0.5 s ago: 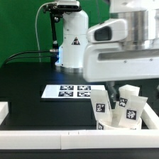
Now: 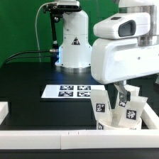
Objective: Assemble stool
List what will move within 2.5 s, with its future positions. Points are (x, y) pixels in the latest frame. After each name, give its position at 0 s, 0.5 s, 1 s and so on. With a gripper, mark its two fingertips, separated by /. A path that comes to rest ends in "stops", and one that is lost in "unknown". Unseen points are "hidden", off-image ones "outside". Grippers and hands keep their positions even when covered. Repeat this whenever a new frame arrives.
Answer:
white tagged stool leg: (132, 113) (132, 113) (131, 114) (131, 114) (131, 114) (125, 114)
white tagged stool leg: (102, 107) (102, 107) (101, 107) (104, 106) (111, 104) (115, 103)
white tagged stool leg: (126, 102) (126, 102) (126, 102) (132, 103) (144, 105) (147, 107)
round white stool seat: (119, 124) (119, 124) (119, 124) (122, 124) (129, 123) (129, 123)
gripper: (128, 100)/(154, 93) (133, 110)/(146, 101) (126, 114)/(137, 107) (125, 111)/(138, 108) (122, 110)/(139, 110) (117, 109)/(132, 112)

